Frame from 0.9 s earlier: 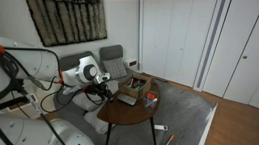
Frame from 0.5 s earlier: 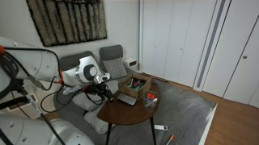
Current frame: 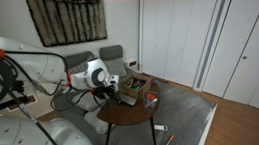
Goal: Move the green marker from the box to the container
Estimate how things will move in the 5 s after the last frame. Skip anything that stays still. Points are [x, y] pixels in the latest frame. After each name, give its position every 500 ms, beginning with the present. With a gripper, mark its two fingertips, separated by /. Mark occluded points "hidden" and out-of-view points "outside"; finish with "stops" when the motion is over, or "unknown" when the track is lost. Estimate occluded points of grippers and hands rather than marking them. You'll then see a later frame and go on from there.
marker with blue-green cap: [131, 84] [131, 84] [131, 84] [131, 84] [131, 84] [131, 84] [131, 84] [131, 84] [132, 84] [132, 84] [135, 76]
gripper: [120, 104]/[113, 100] [125, 101]/[119, 97] [125, 96]/[118, 91] [134, 76]/[125, 72] [141, 77]/[131, 74] [142, 79]/[133, 76] [140, 83]/[131, 80] [135, 82]/[129, 81] [136, 82]/[131, 82] [134, 82]/[133, 82] [136, 68]/[134, 68]

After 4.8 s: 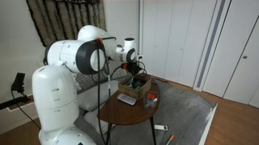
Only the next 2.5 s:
marker with blue-green cap: [132, 80] [139, 70] [147, 81] [151, 91] [149, 95] [147, 98]
gripper: [135, 76]/[133, 76] [141, 63]/[140, 63] [157, 73]/[155, 72] [154, 84]/[153, 84] [152, 86]/[151, 85] [153, 83]/[148, 81]

